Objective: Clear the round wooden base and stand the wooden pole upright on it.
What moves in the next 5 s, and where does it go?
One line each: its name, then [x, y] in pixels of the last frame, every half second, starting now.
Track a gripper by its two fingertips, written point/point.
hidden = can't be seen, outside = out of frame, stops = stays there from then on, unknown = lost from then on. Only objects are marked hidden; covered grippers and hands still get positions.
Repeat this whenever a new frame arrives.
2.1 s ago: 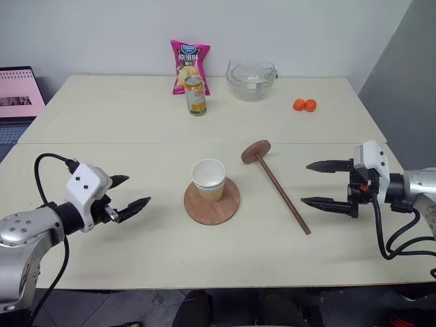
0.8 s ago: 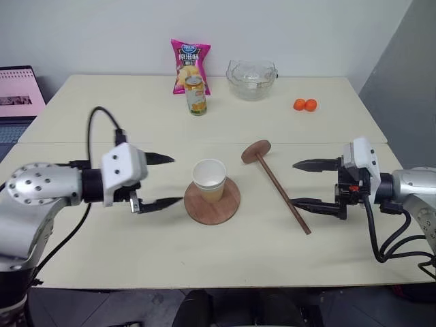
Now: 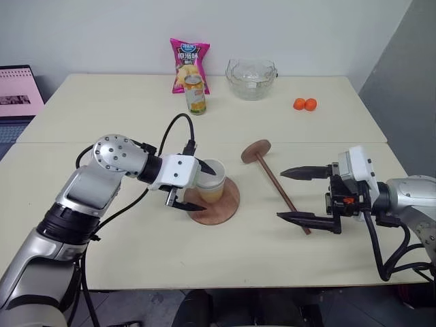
stack of paper cups: [210, 181] [208, 180] [164, 182] [111, 184] [81, 185] [73, 185] stops
left gripper: [217, 174]/[207, 208] [211, 183]/[208, 202] [170, 187]/[172, 199] [122, 190]/[124, 198] [91, 188]/[96, 197] [79, 182]/[88, 196] [66, 163]/[81, 190] [100, 141]/[119, 175] [174, 170]/[186, 205] [205, 181]/[215, 218] [218, 179]/[228, 217]
right gripper: [279, 174]/[276, 214] [277, 175]/[277, 218] [269, 175]/[271, 219] [257, 177]/[262, 221] [250, 177]/[257, 222] [249, 176]/[256, 220] [253, 172]/[261, 216] [272, 157]/[271, 196] [284, 156]/[274, 182] [277, 162]/[262, 181] [274, 166]/[259, 183]

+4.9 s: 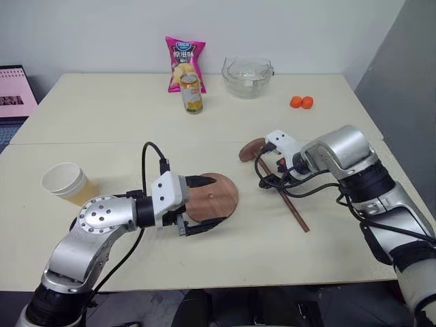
wooden pole with disc top: [270, 176] [270, 176] [269, 168] [261, 146] [232, 131] [204, 116] [192, 127] [196, 136] [193, 140] [200, 138] [197, 141]
left gripper: [217, 180]/[228, 217] [219, 178]/[232, 214] [211, 174]/[224, 208] [197, 171]/[212, 203] [181, 178]/[196, 211] [166, 186]/[181, 218] [163, 194]/[177, 224] [163, 196]/[176, 226] [164, 196]/[177, 226] [166, 192]/[178, 223] [166, 190]/[178, 221]
right gripper: [274, 166]/[259, 184] [272, 169]/[262, 180] [272, 165]/[264, 173] [264, 150]/[258, 156] [233, 143]/[228, 150] [202, 136]/[199, 144] [193, 145]/[189, 153] [196, 152]/[193, 159] [193, 156]/[190, 163] stops

